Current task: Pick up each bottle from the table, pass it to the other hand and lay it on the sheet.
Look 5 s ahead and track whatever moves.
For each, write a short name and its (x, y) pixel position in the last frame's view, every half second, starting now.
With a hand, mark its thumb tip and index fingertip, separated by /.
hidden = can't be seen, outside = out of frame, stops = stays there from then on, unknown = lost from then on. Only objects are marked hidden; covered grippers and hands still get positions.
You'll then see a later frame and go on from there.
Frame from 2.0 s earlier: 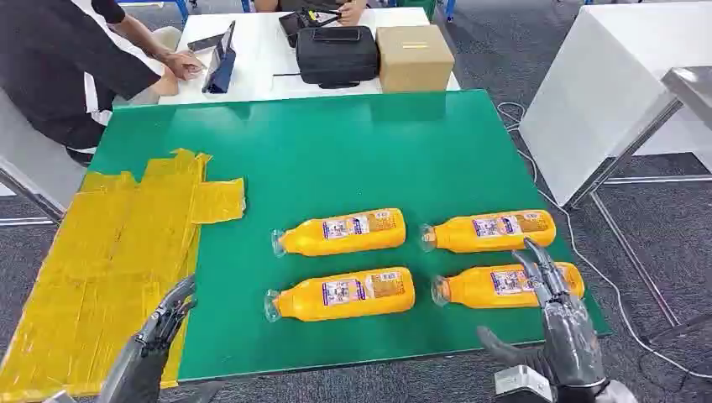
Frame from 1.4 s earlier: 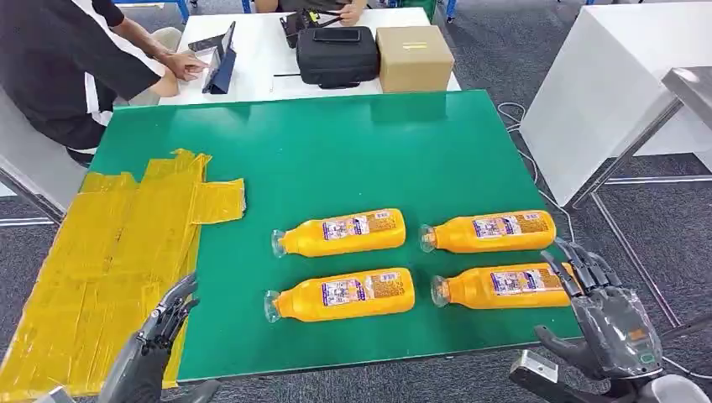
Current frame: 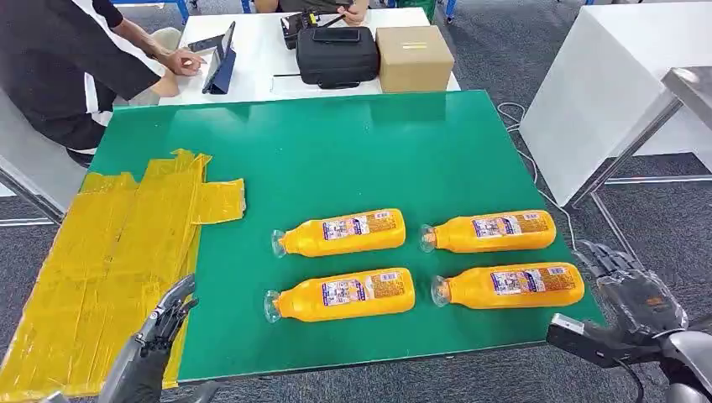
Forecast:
orange detergent bottle: (512, 286) (512, 286) (512, 286) (512, 284) (512, 285) (513, 287) (514, 290) (516, 291) (503, 297) (483, 308) (477, 309)
left robot hand: (215, 385)/(195, 276) (208, 392)/(185, 282) (205, 397)/(183, 286) (205, 401)/(182, 292) (205, 401)/(182, 293) (205, 401)/(182, 293) (209, 398)/(188, 292) (211, 391)/(187, 288) (210, 395)/(185, 293) (207, 401)/(184, 299) (206, 401)/(181, 303)
right robot hand: (574, 321)/(574, 250) (551, 322)/(543, 263) (533, 317)/(522, 258) (522, 313)/(512, 259) (520, 311)/(512, 259) (520, 311)/(513, 258) (521, 311)/(519, 261) (522, 312)/(527, 268) (514, 320)/(518, 275) (501, 334)/(496, 283) (497, 341)/(489, 284)
person's left hand: (189, 73)/(206, 61) (189, 78)/(204, 74) (186, 77)/(198, 77) (186, 75)/(200, 71) (187, 75)/(203, 71) (189, 76)/(206, 71) (190, 82)/(205, 75) (190, 85)/(207, 79) (188, 82)/(204, 77) (187, 75)/(202, 71) (183, 66)/(199, 66)

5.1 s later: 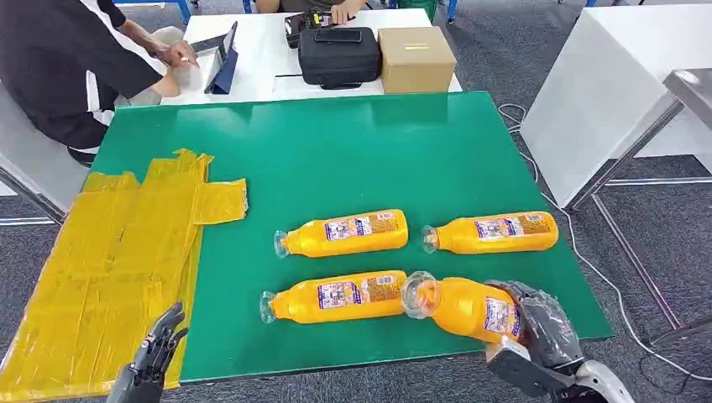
orange detergent bottle: (476, 310) (414, 278) (387, 285) (352, 299) (325, 301) (298, 303) (289, 304) (279, 306) (268, 309) (235, 297) (192, 291)
left robot hand: (206, 401)/(180, 304) (240, 401)/(233, 303) (257, 401)/(261, 285) (290, 381)/(303, 255) (299, 369)/(308, 244) (308, 357)/(314, 233) (306, 353)/(311, 250) (303, 349)/(309, 267) (295, 346)/(294, 274) (264, 326)/(252, 259) (231, 312)/(220, 248)
right robot hand: (496, 343)/(487, 284) (387, 314)/(443, 265) (365, 319)/(418, 268) (336, 336)/(375, 276) (315, 343)/(353, 276) (295, 350)/(330, 276) (288, 354)/(321, 278) (282, 358)/(311, 280) (305, 338)/(322, 248) (350, 314)/(376, 221) (388, 306)/(430, 219)
person's left hand: (182, 65)/(198, 65) (215, 45)/(226, 31) (215, 45)/(227, 30) (216, 45)/(228, 31) (214, 38)/(228, 28) (211, 32)/(228, 25) (210, 32)/(226, 22) stops

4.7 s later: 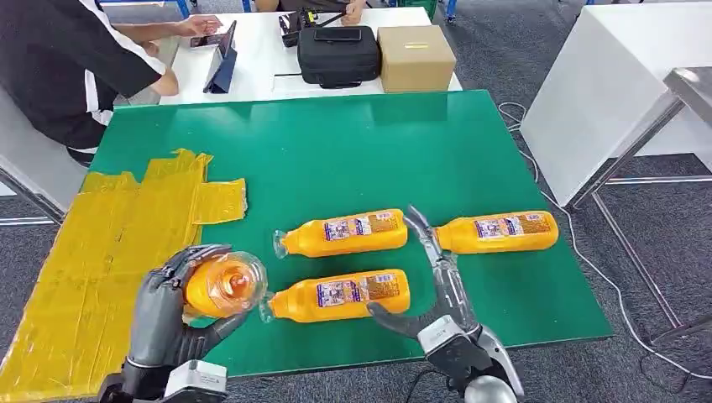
orange detergent bottle: (218, 287) (175, 294) (163, 292) (158, 288) (154, 284) (153, 286) (153, 288) (152, 289) (146, 288) stops
left robot hand: (246, 314)/(230, 248) (221, 311)/(213, 248) (212, 306)/(209, 246) (207, 301)/(210, 243) (201, 295)/(210, 240) (198, 299)/(205, 246) (194, 303)/(200, 251) (190, 307)/(195, 256) (183, 347)/(158, 289) (167, 382)/(109, 320) (143, 399)/(85, 347)
right robot hand: (369, 306)/(406, 217) (401, 306)/(446, 221) (407, 309)/(452, 224) (406, 312)/(450, 228) (405, 315)/(448, 232) (403, 327)/(444, 242) (402, 340)/(440, 252) (400, 352)/(436, 263) (413, 367)/(452, 279) (421, 383)/(458, 300) (469, 336)/(493, 270)

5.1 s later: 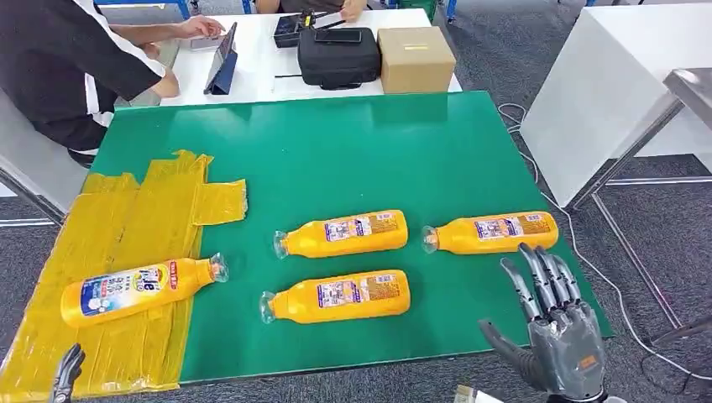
orange detergent bottle: (140, 289) (140, 289) (140, 289) (140, 289) (140, 289) (140, 285) (139, 284) (138, 234) (164, 159) (202, 91) (203, 92)
orange detergent bottle: (493, 233) (493, 233) (493, 233) (493, 233) (495, 234) (495, 234) (495, 234) (495, 234) (501, 231) (509, 228) (519, 235)
left robot hand: (139, 401)/(83, 353) (167, 401)/(118, 350) (180, 401)/(147, 339) (184, 401)/(156, 332) (165, 401)/(137, 359) (202, 401)/(185, 344) (230, 401)/(223, 329) (234, 401)/(223, 317) (232, 401)/(219, 312) (231, 401)/(218, 312) (236, 401)/(225, 308)
right robot hand: (482, 324)/(503, 260) (572, 315)/(565, 245) (547, 282)/(542, 216) (513, 254)/(505, 191) (516, 256)/(515, 197) (536, 273)/(541, 213) (502, 267)/(504, 208) (456, 253)/(462, 201) (445, 244)/(456, 199) (457, 240)/(471, 199) (480, 245)/(495, 212)
person's right hand: outside outside outside (126, 223)/(113, 257) (135, 224)/(121, 250) (131, 244)/(103, 267) (126, 257)/(107, 277) (119, 204)/(110, 240) (151, 150)/(157, 181) (199, 114)/(221, 127) (153, 58)/(164, 70)

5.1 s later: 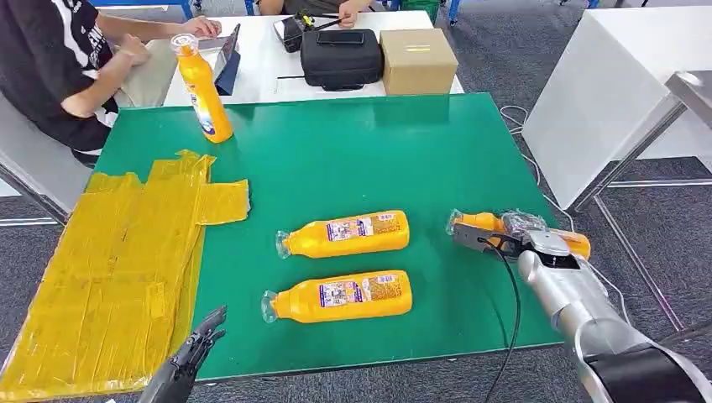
orange detergent bottle: (522, 237) (527, 242) (489, 238) (475, 247) (478, 258) (480, 268) (482, 270) (483, 269) (485, 271) (487, 275) (487, 277)
left robot hand: (237, 401)/(226, 307) (243, 401)/(233, 308) (234, 401)/(218, 308) (245, 401)/(235, 310) (252, 401)/(244, 310) (260, 401)/(253, 310) (258, 400)/(249, 308) (253, 399)/(241, 307) (250, 397)/(238, 307) stops
right robot hand: (485, 246)/(501, 215) (491, 247)/(510, 218) (463, 247)/(471, 216) (449, 259)/(457, 226) (451, 268)/(454, 231) (453, 278)/(451, 236) (461, 279)/(458, 231) (471, 278)/(468, 223) (485, 280)/(483, 223) (496, 286)/(494, 232) (501, 293)/(499, 242)

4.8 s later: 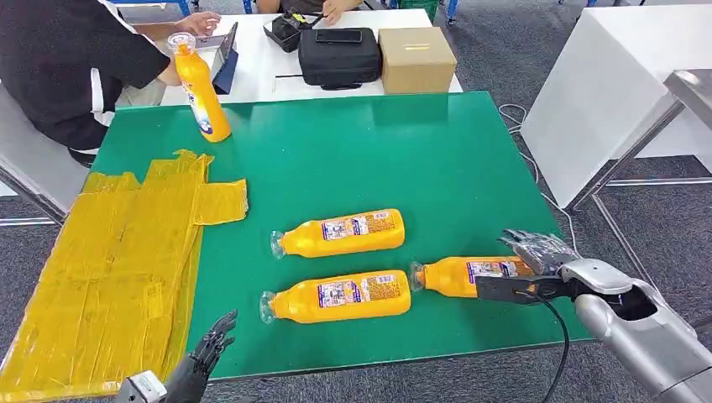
orange detergent bottle: (487, 277) (487, 277) (483, 276) (476, 270) (472, 261) (472, 257) (467, 246) (470, 240) (453, 240) (406, 247) (360, 254)
left robot hand: (249, 401)/(236, 312) (248, 400)/(234, 310) (246, 399)/(232, 309) (245, 396)/(229, 307) (246, 393)/(228, 307) (246, 392)/(226, 307) (249, 390)/(229, 304) (264, 382)/(252, 285) (277, 374)/(269, 268) (285, 367)/(278, 257) (292, 359)/(287, 246)
right robot hand: (501, 292)/(498, 239) (501, 295)/(499, 246) (493, 293)/(492, 246) (477, 285)/(479, 241) (471, 281)/(478, 242) (473, 282)/(484, 241) (471, 278)/(484, 233) (448, 276)/(497, 238) (419, 279)/(485, 243) (380, 290)/(438, 247) (342, 300)/(391, 250)
person's left hand: (207, 31)/(220, 18) (206, 32)/(219, 19) (206, 34)/(218, 22) (206, 38)/(217, 26) (207, 38)/(218, 27) (205, 34)/(217, 23) (198, 26)/(212, 16) (179, 18)/(191, 21) (172, 15)/(183, 24) (182, 19)/(194, 22) (192, 22)/(205, 21)

